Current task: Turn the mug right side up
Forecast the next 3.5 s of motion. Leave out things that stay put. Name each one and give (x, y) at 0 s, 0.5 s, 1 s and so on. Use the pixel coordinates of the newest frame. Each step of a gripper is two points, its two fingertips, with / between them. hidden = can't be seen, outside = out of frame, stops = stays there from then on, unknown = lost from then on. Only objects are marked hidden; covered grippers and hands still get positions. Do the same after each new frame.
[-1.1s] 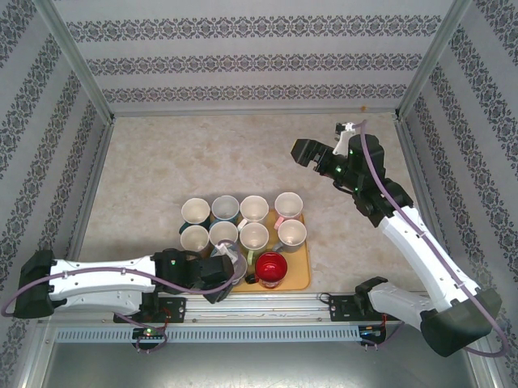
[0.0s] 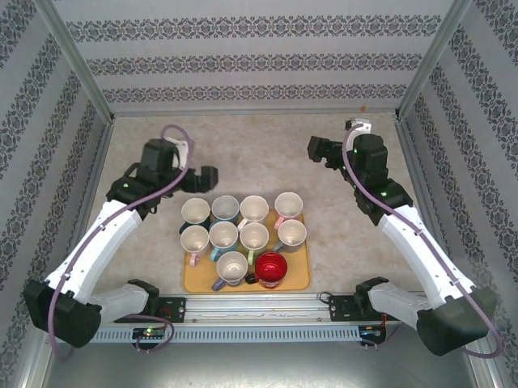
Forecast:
robot's left gripper: (186, 171)/(215, 175) (136, 167)/(167, 164) (147, 185)/(174, 183) stops
robot's right gripper: (316, 138)/(345, 142) (349, 154)/(378, 162) (342, 178)/(370, 181) (336, 175)/(364, 176) stops

